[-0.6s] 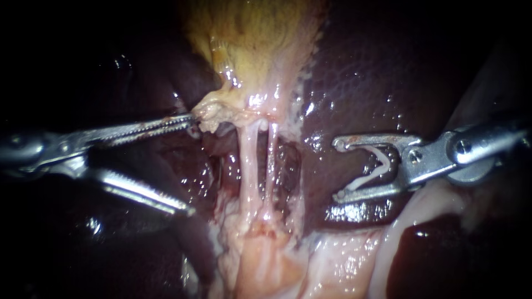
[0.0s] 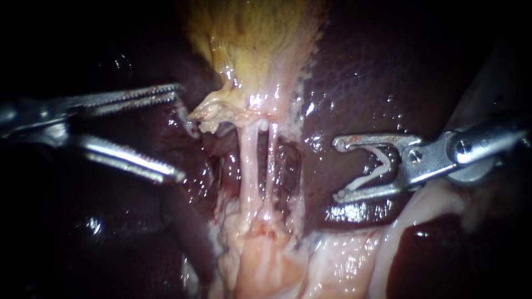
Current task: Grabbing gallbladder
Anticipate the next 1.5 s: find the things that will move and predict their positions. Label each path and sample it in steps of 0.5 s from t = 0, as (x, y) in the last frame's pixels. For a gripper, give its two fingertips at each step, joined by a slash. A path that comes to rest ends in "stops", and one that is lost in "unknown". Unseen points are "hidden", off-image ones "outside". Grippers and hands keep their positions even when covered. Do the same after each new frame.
left gripper: (182, 89)/(183, 178) (220, 84)/(223, 143) (220, 93)/(221, 110) (204, 85)/(205, 90)

